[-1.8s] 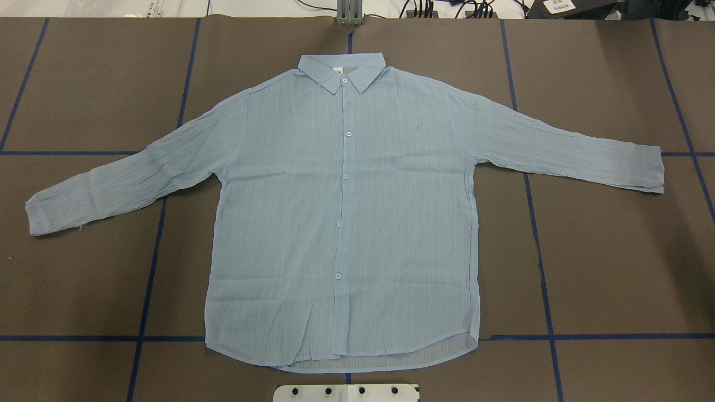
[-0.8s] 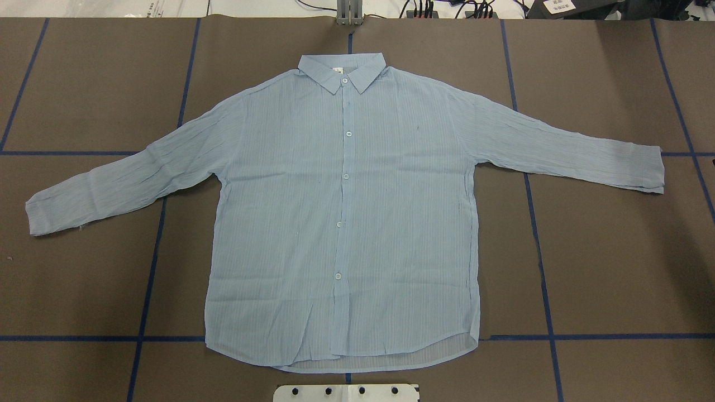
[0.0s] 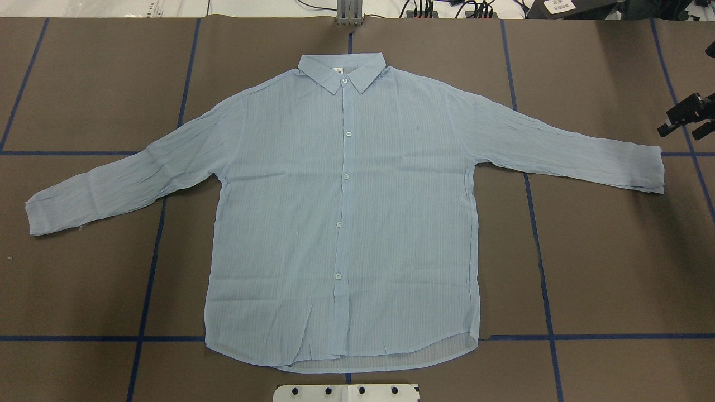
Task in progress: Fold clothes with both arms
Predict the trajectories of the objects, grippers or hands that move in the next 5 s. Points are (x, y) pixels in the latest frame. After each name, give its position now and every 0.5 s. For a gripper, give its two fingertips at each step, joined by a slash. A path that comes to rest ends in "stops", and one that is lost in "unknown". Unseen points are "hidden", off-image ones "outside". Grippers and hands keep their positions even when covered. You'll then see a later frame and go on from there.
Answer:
light blue button-up shirt: (344, 209) (344, 209) (344, 209) (344, 209) (344, 209) (344, 209) (343, 209) (340, 209) (330, 210) (322, 212) (321, 212)
robot's right gripper: (662, 134)/(694, 137) (647, 138)/(678, 140) (653, 144)/(681, 145) (657, 146)/(684, 147) (645, 153)/(671, 153) (646, 155)/(665, 155) (648, 143)/(648, 143) (586, 126)/(586, 127) (431, 132)/(431, 132) (326, 119)/(326, 119) (303, 115)/(303, 115)

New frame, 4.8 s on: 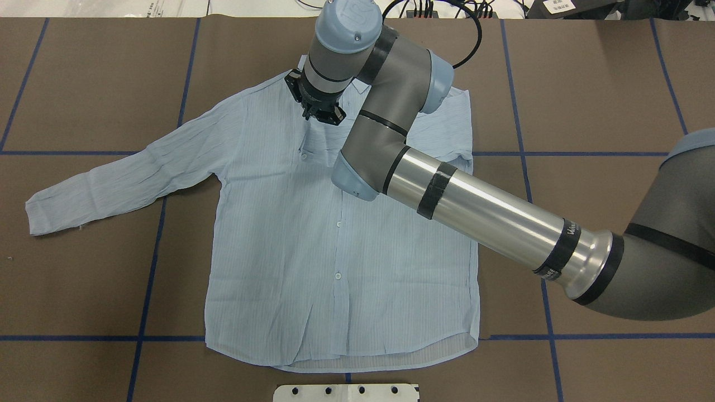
robot's left gripper: outside outside outside outside outside outside/(31, 198) (16, 209)/(45, 208) (22, 218)/(50, 217) (29, 224)/(54, 224) (39, 228)/(49, 228) (47, 228)/(47, 228)
robot's right gripper: (309, 116)/(309, 117) (300, 117)/(300, 117) (290, 119)/(302, 132) (285, 109)/(313, 142) (318, 123)/(345, 156) (320, 124)/(347, 156) (324, 127)/(351, 159) (324, 129)/(351, 160) (353, 107)/(379, 143) (372, 105)/(398, 141) (373, 105)/(398, 141)

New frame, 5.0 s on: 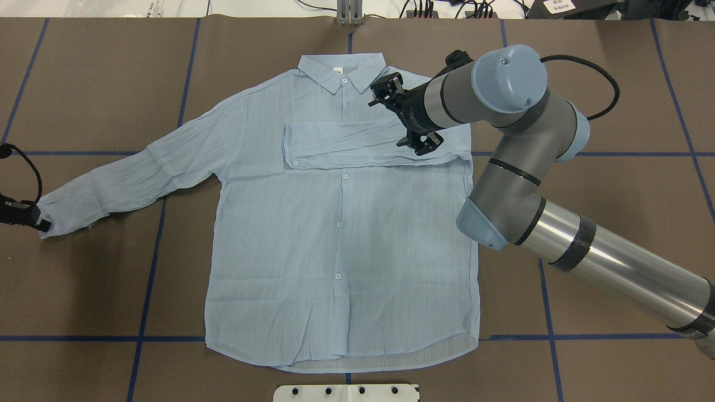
light blue button-up shirt: (322, 212) (325, 212) (333, 213) (339, 215) (344, 216) stops
robot's left gripper: (48, 227)/(48, 227) (88, 207)/(89, 207) (187, 132)/(187, 132) (291, 105)/(291, 105) (367, 88)/(367, 88) (403, 111)/(405, 109) (410, 133)/(432, 112) (354, 169)/(379, 147) (298, 167)/(321, 149) (284, 165)/(307, 147) (284, 165)/(307, 148)
robot's right gripper: (373, 105)/(398, 141) (382, 103)/(407, 139) (423, 91)/(450, 126) (459, 97)/(487, 127) (472, 105)/(502, 134) (492, 116)/(522, 143) (477, 127)/(508, 153) (441, 166)/(471, 194) (437, 270)/(474, 295) (434, 316)/(476, 341) (448, 324)/(485, 346)

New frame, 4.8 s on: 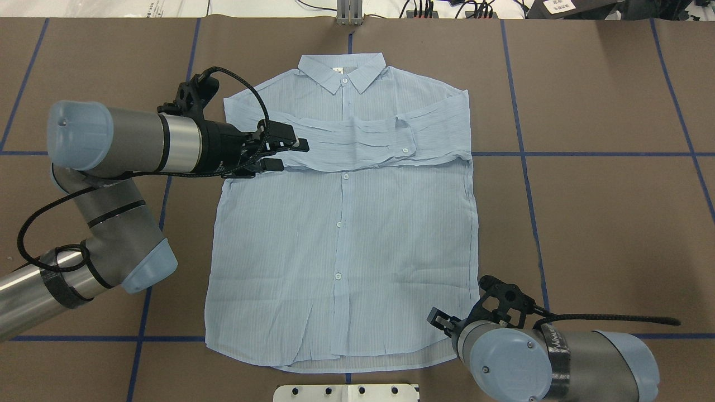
robot's left gripper: (284, 165)/(307, 148) (284, 165)/(307, 148) (283, 165)/(306, 148) (261, 174)/(283, 157) (206, 203)/(228, 186) (183, 229)/(210, 216) (186, 267)/(216, 255) (196, 306)/(221, 297) (197, 325)/(219, 317) (201, 333)/(218, 328) (205, 342)/(218, 338)
robot's right gripper: (442, 320)/(482, 343) (452, 326)/(486, 345) (462, 329)/(476, 336) (470, 331)/(470, 331) (469, 328)/(470, 329) (470, 329)/(470, 329) (468, 330)/(468, 330) (465, 328)/(466, 328) stops

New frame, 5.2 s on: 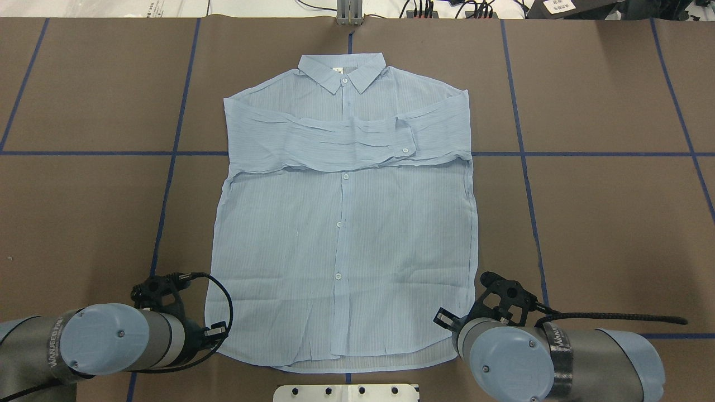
light blue button-up shirt: (345, 217) (345, 218) (345, 212) (345, 206) (346, 181) (347, 155) (344, 146) (343, 143) (343, 141) (346, 138) (348, 137)
robot's left gripper: (209, 342)/(214, 340) (209, 347)/(210, 347) (213, 351)/(214, 350) (206, 278)/(206, 278) (200, 183)/(200, 182) (219, 126)/(219, 126) (216, 104)/(216, 104) (211, 101)/(211, 101) (218, 100)/(218, 100) stops
robot's right gripper: (462, 327)/(462, 327) (463, 325)/(463, 325) (476, 320)/(477, 321) (475, 258)/(475, 258) (488, 195)/(489, 195) (483, 149)/(483, 150) (463, 112)/(463, 112) (454, 96)/(455, 96) (462, 91)/(462, 91) (471, 87)/(471, 87) (465, 85)/(467, 87)

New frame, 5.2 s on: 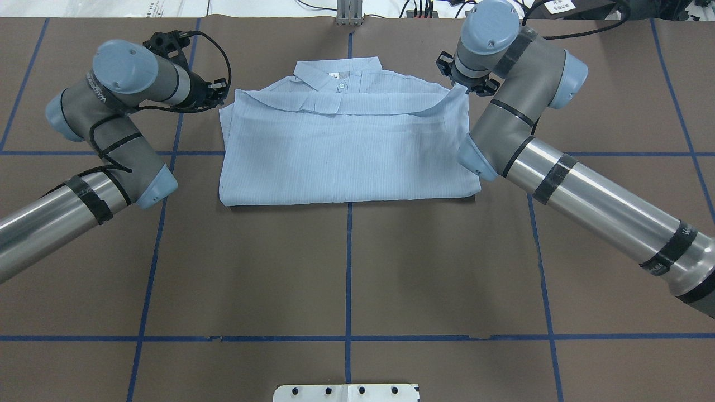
light blue button-up shirt: (349, 137) (349, 137) (349, 137) (349, 137) (349, 137) (348, 138) (349, 140) (381, 173) (413, 224) (431, 266) (433, 276)
robot's left gripper: (216, 104)/(222, 102) (213, 116)/(220, 114) (208, 119)/(216, 116) (207, 120)/(215, 117) (207, 119)/(215, 116) (206, 118)/(214, 115) (203, 119)/(212, 116) (205, 118)/(214, 115) (219, 122)/(228, 118) (260, 177)/(270, 170) (270, 224)/(283, 214)
robot's right gripper: (456, 83)/(468, 90) (462, 106)/(496, 127) (466, 153)/(496, 178) (465, 170)/(486, 186) (470, 177)/(486, 190) (476, 184)/(476, 184) (478, 184)/(478, 184) (512, 238)/(512, 238) (520, 342)/(520, 342) outside outside

